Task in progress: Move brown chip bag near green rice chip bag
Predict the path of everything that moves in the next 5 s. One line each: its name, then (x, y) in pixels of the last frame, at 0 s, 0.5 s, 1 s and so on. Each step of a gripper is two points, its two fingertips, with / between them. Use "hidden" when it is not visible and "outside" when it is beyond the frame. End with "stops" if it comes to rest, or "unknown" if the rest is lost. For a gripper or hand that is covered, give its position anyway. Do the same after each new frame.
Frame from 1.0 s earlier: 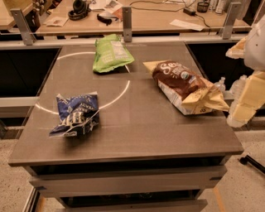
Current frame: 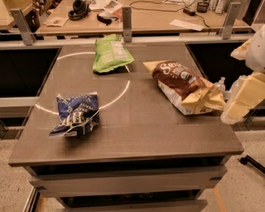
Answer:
brown chip bag: (185, 87) (185, 87) (185, 87) (185, 87) (185, 87) (185, 87) (185, 87) (184, 87) (184, 86) (175, 79) (159, 71)
robot gripper with yellow fingers: (226, 121)/(232, 55) (219, 116)/(238, 57) (213, 113)/(240, 62) (207, 110)/(236, 66) (202, 108)/(231, 69) (196, 109)/(225, 70) (189, 110)/(217, 73) (186, 107)/(210, 77) (184, 104)/(202, 80) (178, 93)/(191, 75) (165, 83)/(177, 65)

